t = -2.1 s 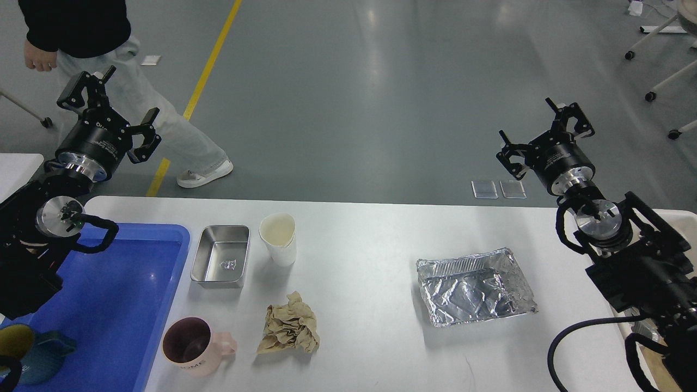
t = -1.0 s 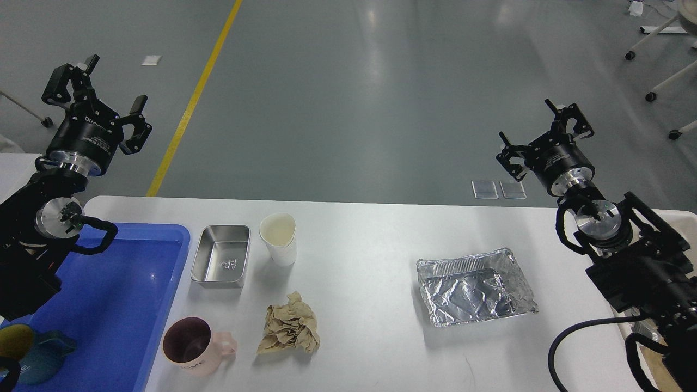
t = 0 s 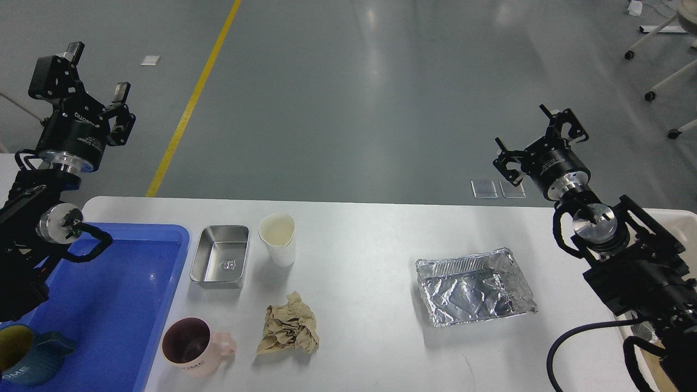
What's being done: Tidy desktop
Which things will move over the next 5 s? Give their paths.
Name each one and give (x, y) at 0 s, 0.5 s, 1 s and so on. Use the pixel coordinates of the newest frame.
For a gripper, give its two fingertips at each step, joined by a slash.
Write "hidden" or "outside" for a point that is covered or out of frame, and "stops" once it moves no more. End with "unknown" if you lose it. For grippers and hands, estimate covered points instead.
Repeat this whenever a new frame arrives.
robot's left gripper: (82, 42)/(125, 80) (102, 37)/(124, 77) (143, 48)/(151, 91) (173, 118)/(154, 146) (143, 208)/(107, 219) (107, 251)/(69, 260) (71, 259)/(33, 269) (121, 286)/(84, 290) (163, 322)/(134, 322) (167, 348)/(150, 347) (169, 349)/(157, 349)
robot's right gripper: (538, 105)/(498, 134) (539, 107)/(499, 137) (538, 108)/(498, 137) (537, 106)/(497, 136) (535, 104)/(496, 134) (527, 105)/(489, 135) (522, 107)/(483, 137) (522, 109)/(484, 139) (524, 110)/(486, 141) stops

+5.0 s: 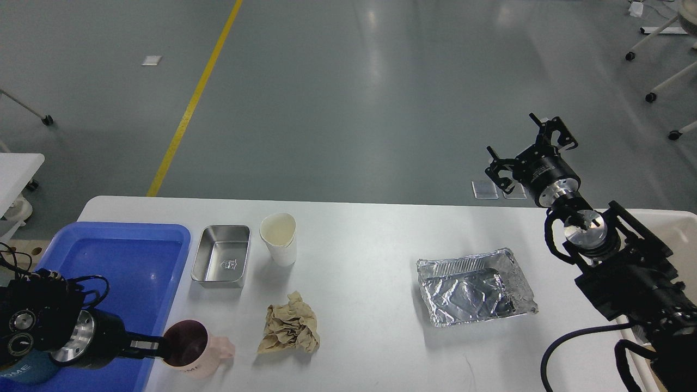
pink mug: (196, 348) (195, 328) (193, 308) (148, 226) (83, 184) (61, 203) (77, 236) (68, 303) (64, 333) (74, 353) (72, 351)
robot's left gripper: (169, 349)/(157, 349) (178, 353)/(178, 353) (174, 324)/(174, 324) (122, 235)/(122, 235) (46, 191)/(46, 191) (29, 217)/(29, 217) (42, 251)/(42, 251) (35, 310)/(35, 310) (22, 347)/(22, 347) (39, 361)/(39, 361) (35, 361)/(30, 364)

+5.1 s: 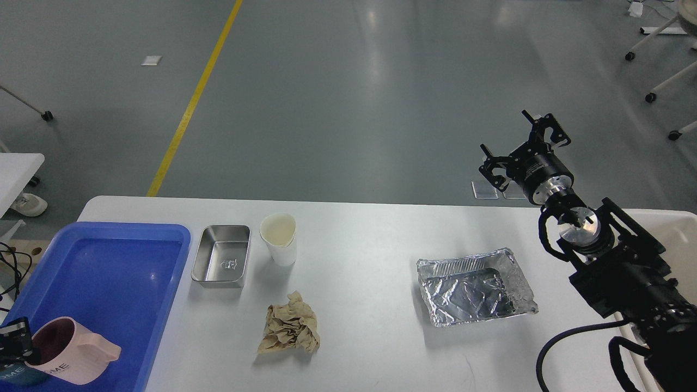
pink mug: (72, 351) (85, 352) stops
robot's left gripper: (38, 357)/(30, 361) (49, 346)/(23, 361) (73, 243)/(33, 270) (69, 103)/(36, 131) (72, 77)/(40, 106) (175, 157)/(141, 174) (197, 209)/(162, 220) (203, 231)/(171, 239) (195, 236)/(164, 243) (210, 243)/(182, 250) (198, 262)/(189, 264)

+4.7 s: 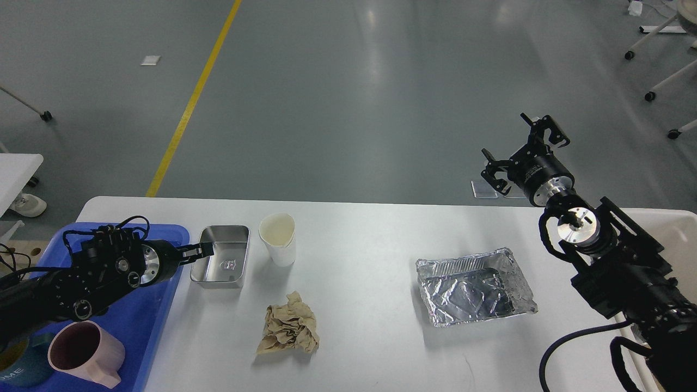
small rectangular steel tin: (221, 256) (226, 257) (209, 234) (189, 188) (168, 172) (112, 225) (100, 249) (113, 260) (119, 265) stops
robot's left gripper: (207, 247)/(185, 253) (202, 269)/(202, 269) (196, 263)/(196, 263) (159, 192)/(159, 192) (146, 182)/(146, 182) (78, 256)/(78, 256) (70, 267)/(70, 267) (92, 278)/(86, 281) (103, 268)/(70, 284) (103, 152)/(78, 180) outside/(151, 35)

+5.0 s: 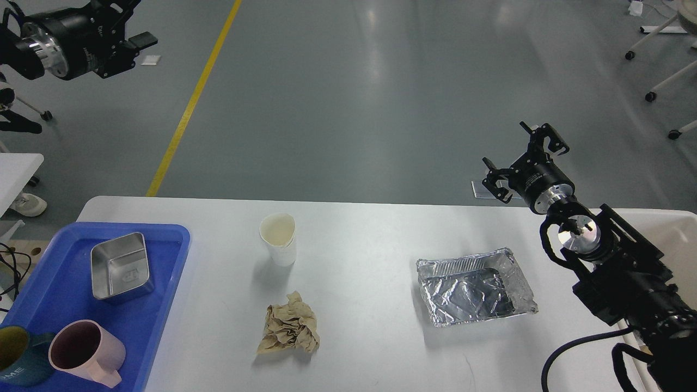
robot's left gripper: outside/(154, 34) outside/(158, 33) (111, 61)/(159, 92) (124, 92)/(173, 114) (134, 104)/(181, 126) (133, 110)/(181, 133) (135, 116)/(182, 139) (137, 117)/(183, 140) (138, 119)/(184, 142) (133, 118)/(179, 141) (129, 117)/(176, 141)
robot's right gripper: (519, 121)/(485, 154) (524, 118)/(490, 151) (522, 116)/(488, 148) (533, 121)/(496, 151) (514, 115)/(491, 155) (602, 166)/(615, 203) outside (662, 187)/outside (584, 256)/(623, 270) (523, 273)/(560, 277) (499, 272)/(534, 271)

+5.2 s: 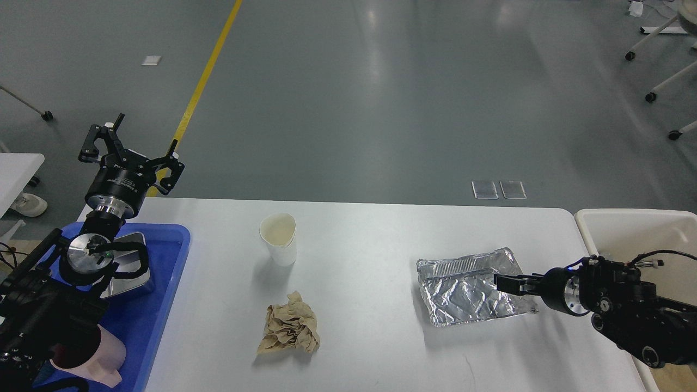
aluminium foil tray: (475, 287) (475, 287) (472, 283) (465, 271) (456, 220) (420, 237) (397, 273) (394, 263) (379, 258) (384, 268) (388, 270)
robot's left gripper: (129, 116)/(175, 140) (128, 116)/(175, 140) (127, 117)/(173, 140) (128, 117)/(175, 141) (131, 118)/(177, 141) (138, 122)/(182, 147) (133, 119)/(178, 145) (141, 119)/(184, 146) (124, 118)/(168, 144) (154, 82)/(175, 123) (141, 163)/(117, 188)
robot's right gripper: (493, 275)/(526, 274) (501, 284)/(513, 283) (502, 285)/(502, 285) (496, 272)/(496, 272) (487, 217)/(487, 217) (437, 230)/(437, 230) (426, 266)/(426, 266) (429, 259)/(429, 259) (411, 253)/(411, 253) (415, 265)/(415, 265) (419, 268)/(419, 268)

